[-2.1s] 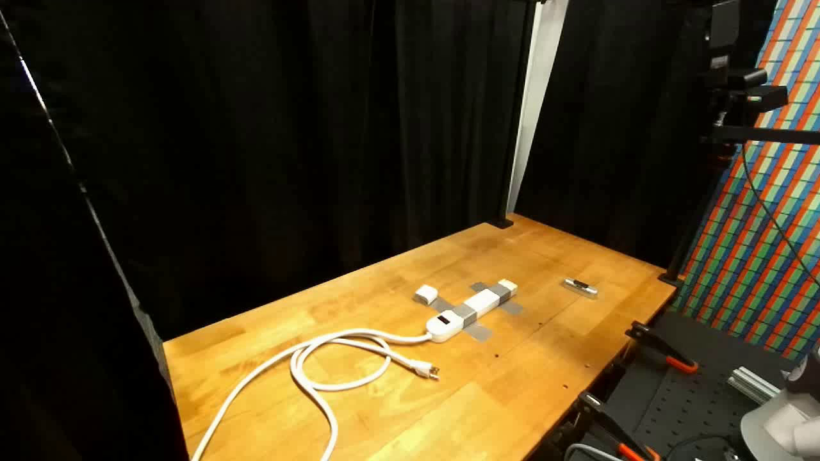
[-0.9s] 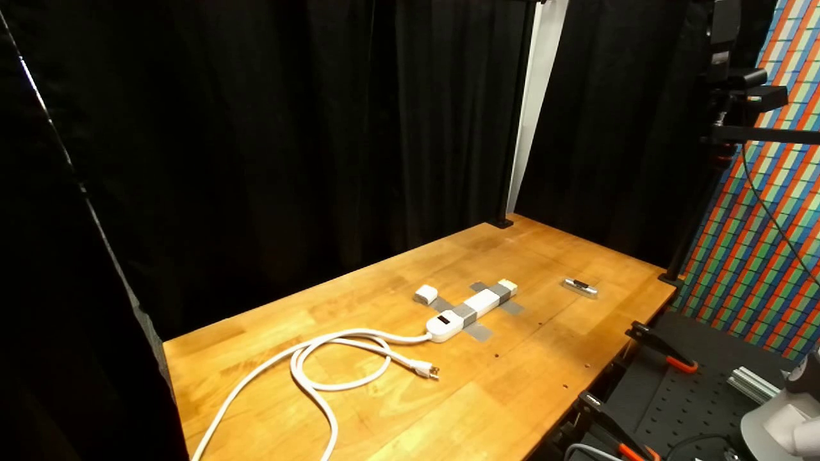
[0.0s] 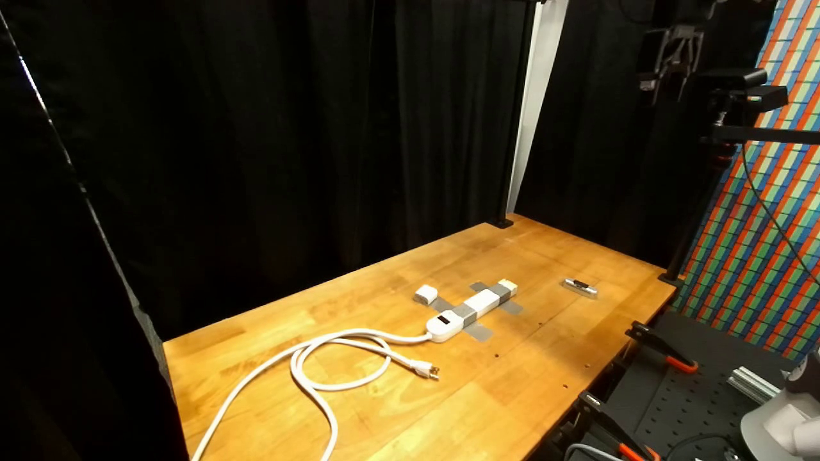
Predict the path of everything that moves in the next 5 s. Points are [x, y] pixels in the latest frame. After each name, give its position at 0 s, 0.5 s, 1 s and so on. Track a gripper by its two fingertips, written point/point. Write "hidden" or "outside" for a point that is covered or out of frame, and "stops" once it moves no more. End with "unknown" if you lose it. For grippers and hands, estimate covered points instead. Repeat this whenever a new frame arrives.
gripper: [661, 101]/[638, 106] [580, 147]/[544, 155] [532, 180]/[495, 196] [530, 184]/[489, 199] [534, 183]/[491, 197] [510, 170]/[461, 183] [506, 222]/[463, 222] [443, 269]/[409, 256] [423, 276]/[393, 259] [429, 278]/[401, 262] [430, 261]/[400, 250]

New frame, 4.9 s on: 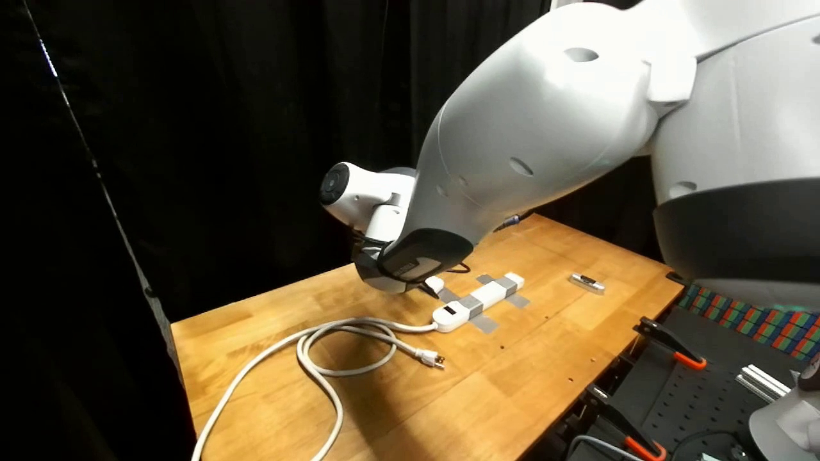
gripper: [429, 266]/[399, 253] [432, 251]/[403, 244] [430, 252]/[400, 248] [432, 251]/[403, 250] [426, 265]/[396, 264] [435, 272]/[405, 271] [448, 290]/[418, 287] [440, 298]/[411, 290] [433, 301]/[403, 292] [427, 301]/[405, 293] [423, 298]/[408, 292]

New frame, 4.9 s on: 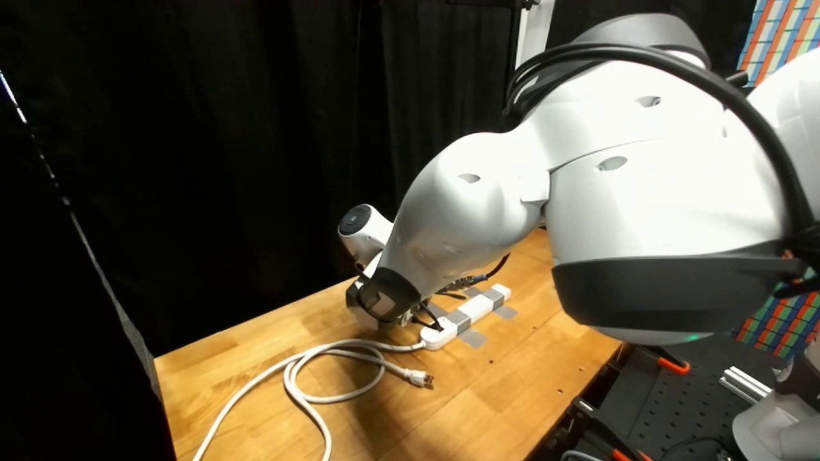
white charger adapter: hidden hidden [433, 248] [442, 245] [460, 236] [494, 246] [472, 266] [472, 271] [475, 273] [475, 275] [472, 281]
gripper: [423, 298]/[407, 293] [432, 277]/[417, 273] [443, 253]/[428, 249] [451, 253]/[435, 249] [467, 246]/[450, 240] [506, 255]/[487, 248] [479, 281]/[460, 271] [481, 282]/[463, 273] [486, 286]/[467, 279] [484, 283]/[467, 277] [479, 290]/[462, 283]

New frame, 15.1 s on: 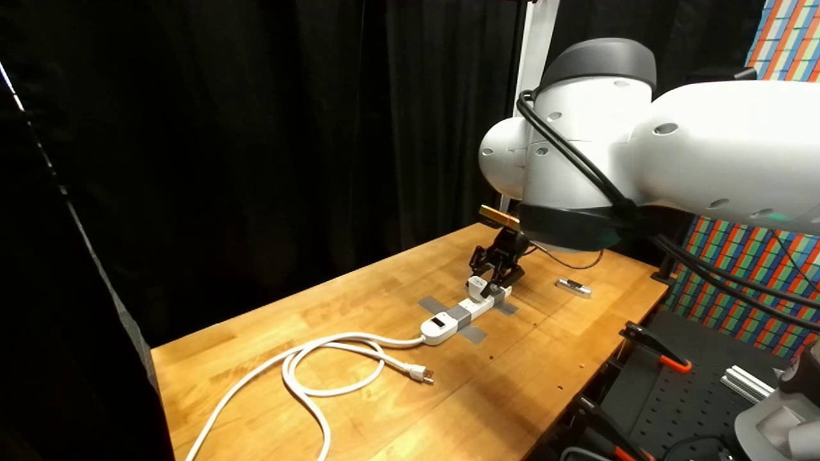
gripper: [483, 297]/[470, 289] [483, 297]/[470, 289] [494, 308]/[473, 294] [501, 287]/[476, 270] [512, 249]/[486, 234] [533, 232]/[496, 227] [533, 187]/[490, 186] [557, 205]/[509, 210] [565, 209]/[515, 215] [536, 224]/[488, 217] [525, 230]/[479, 213]

